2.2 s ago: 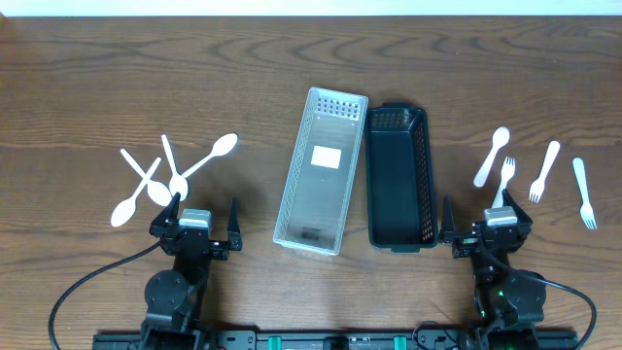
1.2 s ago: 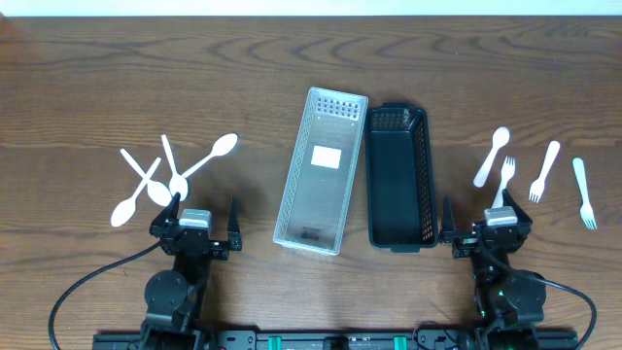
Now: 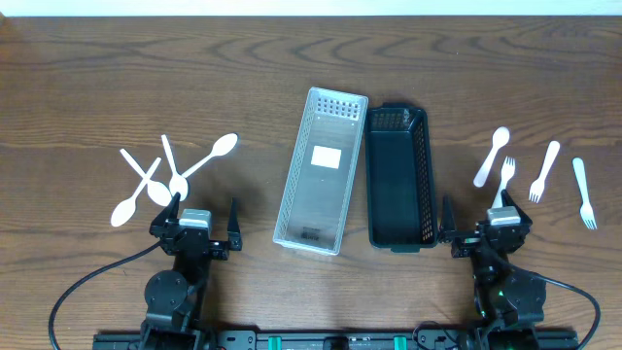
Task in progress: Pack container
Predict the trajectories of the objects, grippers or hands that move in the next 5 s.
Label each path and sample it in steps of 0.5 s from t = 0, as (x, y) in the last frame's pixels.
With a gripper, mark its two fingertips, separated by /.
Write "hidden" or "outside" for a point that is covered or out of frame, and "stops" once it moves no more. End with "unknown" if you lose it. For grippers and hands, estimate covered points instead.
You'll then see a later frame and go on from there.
robot's left gripper: (180, 194)/(232, 200) (166, 186)/(222, 187) (175, 151)/(230, 153) (203, 166)/(233, 167) (220, 184)/(231, 184) (239, 191)/(243, 191) (266, 203)/(270, 204) (288, 215)/(292, 216) (275, 203)/(290, 208) (231, 173)/(276, 184) (152, 153)/(209, 148)
robot's right gripper: (446, 197)/(499, 192) (462, 184)/(520, 180) (455, 158)/(511, 156) (458, 166)/(488, 166) (450, 179)/(470, 179) (442, 184)/(458, 184) (434, 184)/(449, 184) (426, 181)/(441, 181) (425, 178)/(446, 177) (456, 118)/(506, 123) (503, 91)/(551, 110)

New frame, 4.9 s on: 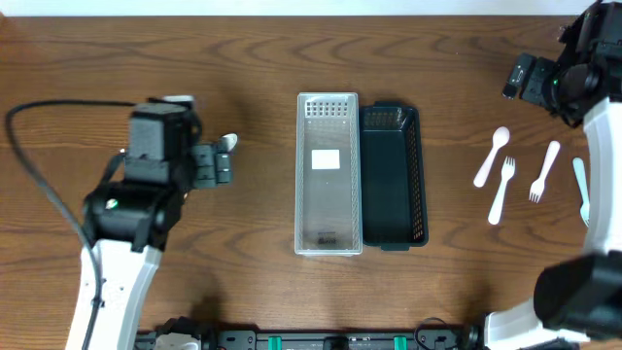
white plastic spoon: (492, 156) (492, 156) (492, 156) (492, 156) (492, 156) (492, 156) (491, 154) (487, 149) (482, 143) (465, 143) (426, 162)
robot's left gripper: (162, 150)/(218, 148) (147, 156)/(200, 151) (159, 158)/(209, 155) stops
robot's right gripper: (509, 83)/(558, 102) (485, 118)/(527, 137) (485, 121)/(526, 140) (478, 131)/(518, 149) (483, 136)/(516, 152) (490, 139)/(510, 149) (492, 133)/(512, 143) (496, 135)/(508, 141) (497, 135)/(508, 141) (454, 106)/(469, 107) (391, 144)/(405, 143)

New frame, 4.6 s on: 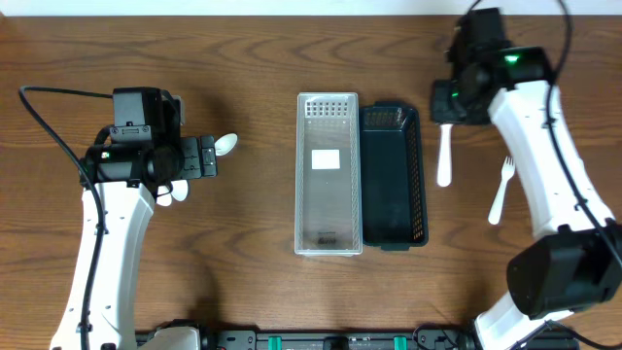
white plastic spoon: (446, 149) (418, 166) (390, 184) (381, 190) stops
white plastic fork: (502, 190) hidden hidden hidden hidden (502, 190) (500, 189) (498, 188) (487, 186) (449, 181) (412, 176)
robot's right gripper: (433, 114)/(448, 115) (383, 155)/(396, 154) (377, 161)/(397, 158) (469, 55)/(513, 64) (493, 147)/(528, 163) (492, 156)/(526, 173) (493, 166)/(513, 176) (496, 168)/(509, 174) (498, 168)/(507, 173) (474, 118)/(484, 120) (391, 114)/(401, 114)

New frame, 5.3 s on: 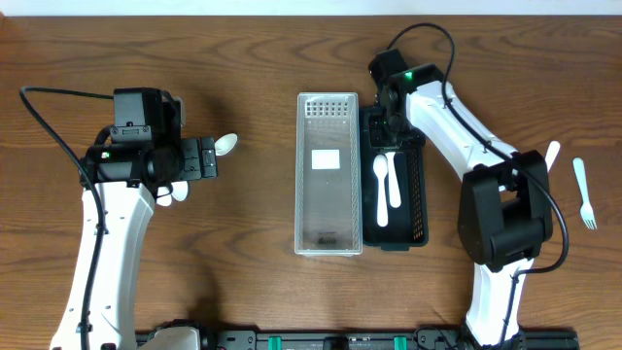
white plastic fork: (544, 172) (544, 172) (544, 172) (544, 172) (544, 172) (544, 172) (546, 172) (541, 170) (475, 65) (391, 145) (387, 165)
robot's right gripper: (383, 149)/(393, 149) (383, 108)/(405, 106) (561, 96)/(596, 115) (540, 172)/(568, 191) (533, 168)/(562, 187) (537, 171)/(554, 182) (542, 177)/(547, 180) (540, 173)/(541, 174) (462, 75)/(463, 75) (389, 150)/(389, 150) (372, 152)/(395, 150)

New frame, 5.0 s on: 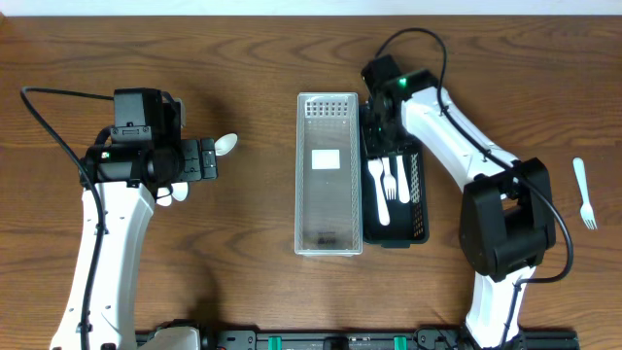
pale blue plastic fork: (584, 193) (584, 193) (584, 193) (584, 193) (583, 193) (579, 193) (569, 186) (569, 185) (554, 153) (458, 89) (379, 154)
robot's right gripper: (372, 152)/(395, 150) (524, 49)/(569, 62) (580, 145)/outside (558, 177)/(600, 192) (566, 182)/(589, 190) (570, 184)/(584, 189) (565, 180)/(572, 183) (566, 180)/(571, 182) (552, 141)/(557, 143) (443, 83)/(449, 83) (372, 143)/(377, 142)

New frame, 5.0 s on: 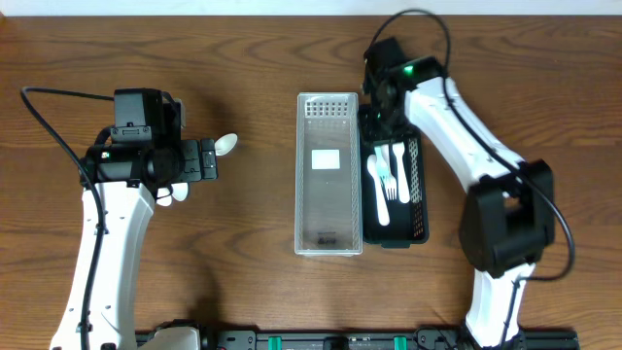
white plastic spoon: (210, 156) (210, 156) (210, 156) (210, 156) (210, 156) (210, 156) (210, 156) (210, 156) (211, 159) (209, 153) (261, 102)
robot's left gripper: (160, 160)/(210, 157) (160, 160)/(210, 157) (164, 159)/(215, 160) (176, 107)/(221, 127) (188, 143)/(223, 162) (192, 144)/(225, 165) (196, 151)/(229, 170) (206, 156)/(219, 164) (211, 159)/(214, 162) (210, 145)/(212, 146) (266, 91)/(267, 91)
robot's right gripper: (372, 143)/(377, 142) (369, 147)/(382, 146) (385, 95)/(419, 92) (506, 59)/(560, 68) (552, 67)/(609, 89) (563, 68)/(619, 94) (561, 73)/(617, 99) (561, 73)/(617, 99) (561, 73)/(617, 99) (559, 72)/(620, 98) (559, 72)/(620, 96)

